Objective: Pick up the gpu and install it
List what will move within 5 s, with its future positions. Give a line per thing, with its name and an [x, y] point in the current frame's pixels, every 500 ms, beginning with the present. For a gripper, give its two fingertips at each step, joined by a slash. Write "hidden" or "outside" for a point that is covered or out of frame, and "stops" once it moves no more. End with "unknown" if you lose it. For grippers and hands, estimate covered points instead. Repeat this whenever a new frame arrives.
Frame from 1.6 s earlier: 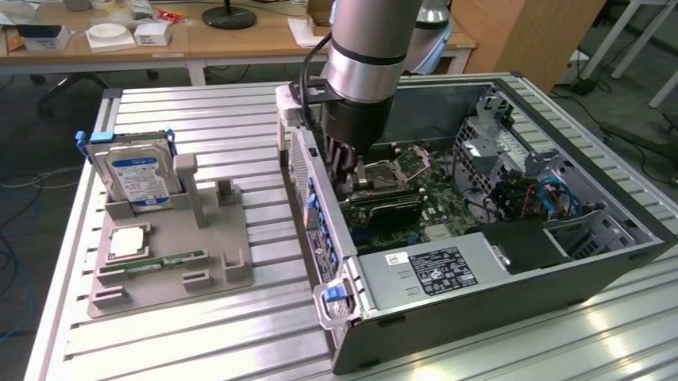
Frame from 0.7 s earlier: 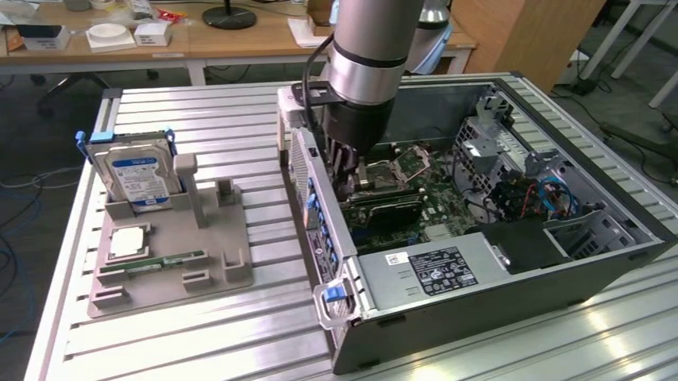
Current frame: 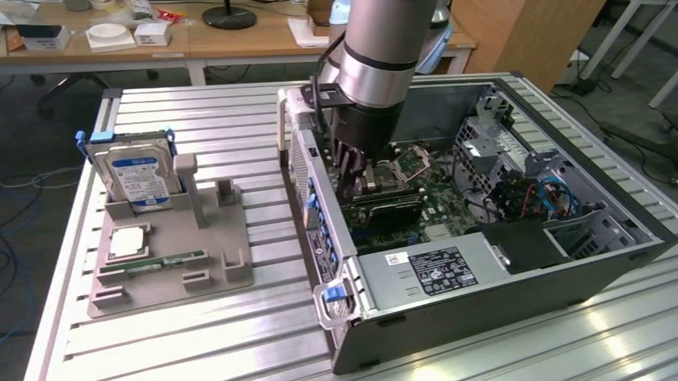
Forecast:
gripper: [343, 203]/[343, 203] [345, 209]/[345, 209] [345, 211]/[345, 212] [345, 214]/[345, 214] [344, 216]/[344, 216] [342, 217]/[342, 217] [341, 217]/[342, 217] [341, 215]/[341, 215] [343, 216]/[343, 216] [348, 215]/[348, 215] [354, 214]/[354, 214]

